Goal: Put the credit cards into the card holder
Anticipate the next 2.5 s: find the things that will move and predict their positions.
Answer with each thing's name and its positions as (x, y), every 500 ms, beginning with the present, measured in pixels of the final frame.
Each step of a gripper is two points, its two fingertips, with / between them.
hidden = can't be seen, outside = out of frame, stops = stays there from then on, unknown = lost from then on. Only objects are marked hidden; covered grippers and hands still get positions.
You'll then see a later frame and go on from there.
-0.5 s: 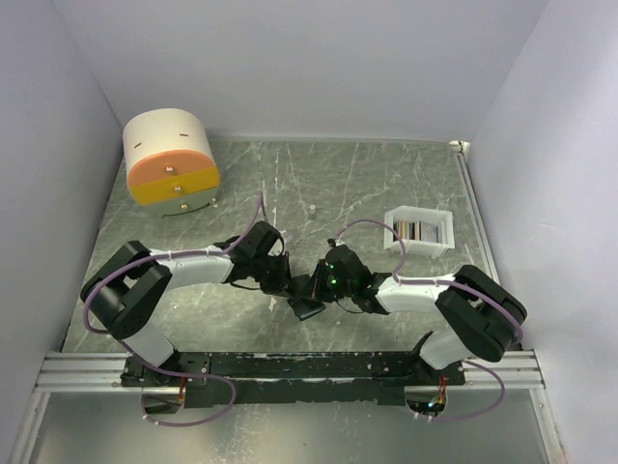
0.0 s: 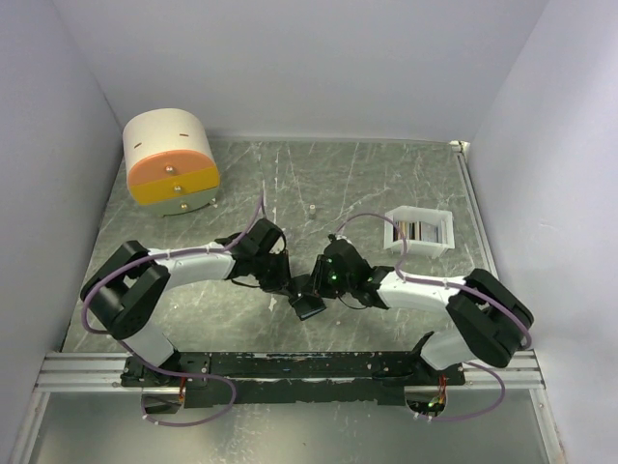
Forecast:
robot's left gripper: (295, 295)/(296, 295) (285, 278)/(288, 277) (280, 284)/(282, 284) (261, 252)/(286, 251) (240, 241)/(266, 244) unknown
robot's right gripper: (304, 289)/(309, 290) (302, 283)/(306, 283) (302, 291)/(305, 292) (308, 259)/(337, 261) (334, 237)/(367, 242) unknown

